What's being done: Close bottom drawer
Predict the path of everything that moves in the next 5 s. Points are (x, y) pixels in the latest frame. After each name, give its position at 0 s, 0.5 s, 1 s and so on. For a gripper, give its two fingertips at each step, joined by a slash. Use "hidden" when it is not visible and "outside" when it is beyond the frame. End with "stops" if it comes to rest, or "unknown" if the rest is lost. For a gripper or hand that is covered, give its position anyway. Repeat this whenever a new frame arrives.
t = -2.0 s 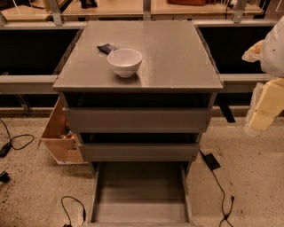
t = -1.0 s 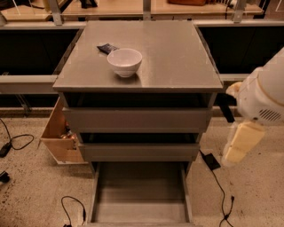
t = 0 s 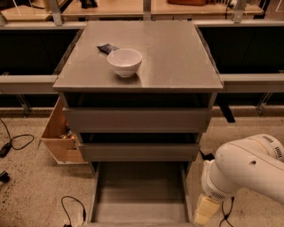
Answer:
robot gripper with yellow fingers: (205, 164)/(197, 224) (203, 173)/(195, 225) (200, 182)/(193, 225) (197, 191)/(191, 225) (195, 200)/(189, 225) (195, 201)/(189, 225) (193, 204)/(186, 225) outside outside outside outside

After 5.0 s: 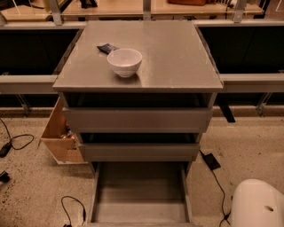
grey bottom drawer: (140, 196) (140, 196) (140, 195) (140, 189) (140, 184) (140, 179) (140, 174) (140, 171) (140, 167) (140, 166) (140, 164)
robot gripper with yellow fingers: outside outside outside (161, 225)/(160, 225) (159, 219)/(159, 222) (159, 213)/(159, 215) (161, 206)/(161, 209) (163, 201)/(163, 203) (165, 195)/(165, 198) (169, 191)/(169, 193) (174, 189)/(174, 191)

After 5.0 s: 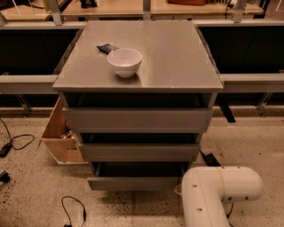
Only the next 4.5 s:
grey bottom drawer: (140, 164) (140, 163) (140, 162) (140, 162) (140, 160) (140, 158) stops
robot gripper with yellow fingers: (174, 189)/(174, 191) (174, 186)/(174, 188) (174, 185)/(174, 187) (175, 184)/(174, 188) (177, 180)/(174, 192) (179, 176)/(173, 196) (177, 179)/(173, 192) (176, 184)/(175, 189) stops

